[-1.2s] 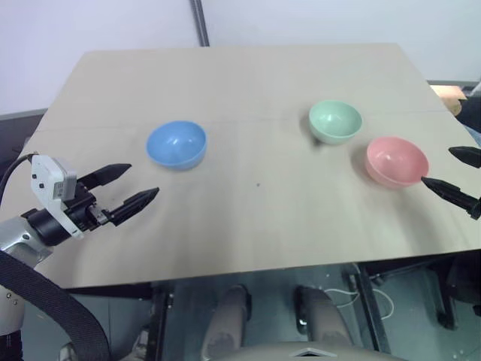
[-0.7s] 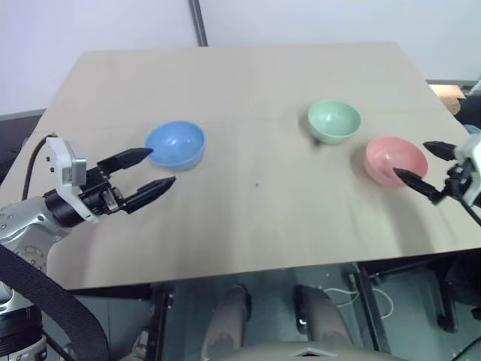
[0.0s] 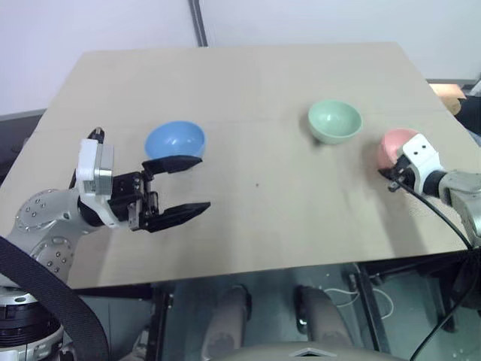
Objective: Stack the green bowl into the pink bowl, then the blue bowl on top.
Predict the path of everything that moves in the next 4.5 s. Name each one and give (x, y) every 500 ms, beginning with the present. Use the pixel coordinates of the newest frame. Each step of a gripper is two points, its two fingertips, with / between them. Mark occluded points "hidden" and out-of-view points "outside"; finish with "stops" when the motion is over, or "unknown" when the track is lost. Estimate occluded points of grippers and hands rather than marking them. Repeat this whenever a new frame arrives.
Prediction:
pink bowl: (402, 153) (286, 161) (267, 164) stops
green bowl: (334, 122) (328, 121) (328, 121) (328, 114) (314, 116) (258, 157) (266, 156) stops
blue bowl: (175, 145) (169, 147) (169, 147) (165, 148) (163, 148) (169, 147) (170, 144) (195, 138) (271, 154) (268, 153)
left gripper: (203, 159)/(211, 203) (150, 136)/(178, 160) (166, 143)/(184, 172) (165, 147)/(184, 176) (153, 146)/(179, 173) (129, 140)/(164, 162) (153, 143)/(181, 170) (195, 146)/(199, 159) (254, 146)/(257, 172) (199, 132)/(220, 163)
right gripper: (394, 155)/(377, 171) (279, 177)/(270, 189) (303, 128)/(290, 154) (318, 118)/(304, 138) (309, 127)/(299, 142) (257, 145)/(251, 177) (274, 130)/(262, 172) (290, 127)/(273, 168) (325, 127)/(302, 162) (327, 144)/(307, 175)

